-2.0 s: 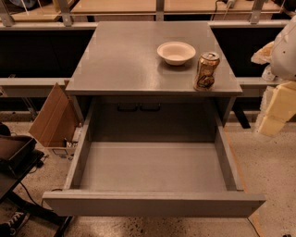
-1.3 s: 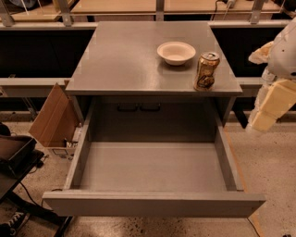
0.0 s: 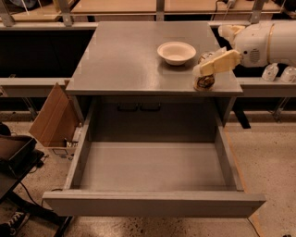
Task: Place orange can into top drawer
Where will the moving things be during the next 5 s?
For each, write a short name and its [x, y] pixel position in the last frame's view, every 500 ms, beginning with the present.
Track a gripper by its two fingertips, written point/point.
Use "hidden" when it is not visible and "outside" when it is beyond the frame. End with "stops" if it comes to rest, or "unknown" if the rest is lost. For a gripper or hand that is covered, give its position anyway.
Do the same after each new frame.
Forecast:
orange can: [206, 71] [206, 71] [205, 71] [201, 71] [195, 72] [189, 71] [184, 69] [173, 71] [165, 96] [160, 120] [159, 131]
yellow-fingered robot gripper: [195, 72]/[220, 30] [191, 76]/[218, 40] [186, 79]/[215, 48] [181, 80]/[208, 55] [180, 75]/[198, 58] [179, 71]/[190, 59] [173, 69]/[185, 56] [161, 72]/[174, 57] [155, 97]/[168, 83] [151, 120]/[164, 108] [149, 131]/[162, 119]

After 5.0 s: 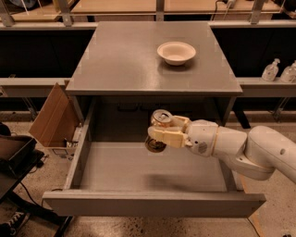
orange can: [159, 131] [154, 134] [139, 142] [127, 150] [122, 153] [121, 153] [120, 153] [122, 157] stops
yellow-fingered robot gripper: [149, 131]/[162, 119] [144, 135]/[156, 122] [129, 146]/[139, 129] [118, 154]/[126, 137] [113, 157]/[121, 139] [112, 157]/[120, 139] [111, 157]/[119, 139] [111, 169]/[123, 133] [114, 175]/[129, 127] [119, 171]/[132, 122] [129, 160]/[138, 111]

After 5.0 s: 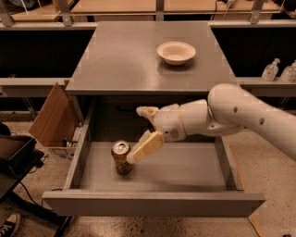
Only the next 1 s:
yellow-fingered robot gripper: [129, 160]/[138, 111] [143, 128]/[153, 85] [159, 99]/[174, 55]

